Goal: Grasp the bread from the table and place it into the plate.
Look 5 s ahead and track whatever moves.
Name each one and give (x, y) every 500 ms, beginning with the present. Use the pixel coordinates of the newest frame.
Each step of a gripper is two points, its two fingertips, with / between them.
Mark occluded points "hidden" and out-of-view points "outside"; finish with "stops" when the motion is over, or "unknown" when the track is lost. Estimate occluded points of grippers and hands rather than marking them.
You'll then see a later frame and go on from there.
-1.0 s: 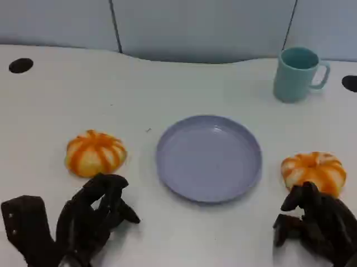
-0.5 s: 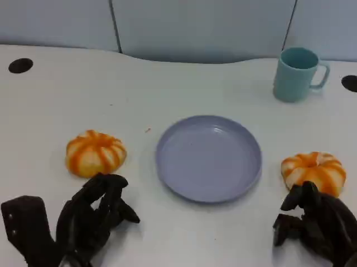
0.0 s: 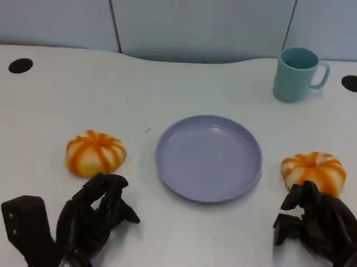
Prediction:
orange-striped bread roll: (96, 154) (96, 154) (96, 154) (96, 154) (96, 154) (96, 154) (96, 154) (97, 155) (98, 152) (118, 135) (162, 122)
left gripper: (138, 221)/(127, 183) (136, 201)/(135, 165) (130, 195)/(136, 145) (106, 190)/(132, 125) (92, 182)/(122, 128) (93, 178)/(121, 134) (97, 175)/(122, 140) (102, 175)/(124, 147) (108, 173)/(124, 145) (132, 157)/(141, 127) (175, 145)/(185, 113)
right gripper: (276, 244)/(282, 209) (275, 244)/(281, 208) (275, 242)/(280, 206) (275, 242)/(280, 206) (275, 242)/(281, 206) (276, 246)/(282, 210) (277, 252)/(284, 215) (279, 256)/(285, 220) (276, 253)/(283, 217) (274, 251)/(280, 215) (272, 250)/(278, 214)

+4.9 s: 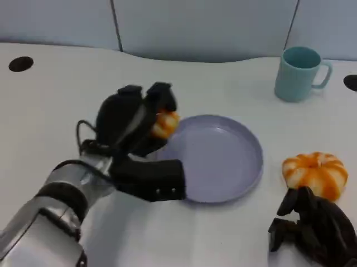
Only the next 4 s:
orange-striped bread roll: (151, 118) (205, 134) (204, 154) (206, 161) (208, 168) (209, 172) stops
left gripper: (165, 142)/(172, 108) (213, 159)/(234, 131) (192, 170)/(233, 155) (187, 165)/(213, 133) (181, 160)/(192, 112) (173, 166)/(174, 112) (163, 188)/(157, 141) (152, 210)/(141, 171) (146, 224)/(131, 189)
right gripper: (272, 250)/(278, 214) (272, 251)/(277, 214) (271, 253)/(276, 216) (271, 253)/(276, 216) (271, 253)/(276, 215) (272, 253)/(277, 215) (275, 253)/(280, 215) (278, 253)/(283, 215) (280, 253)/(285, 215)

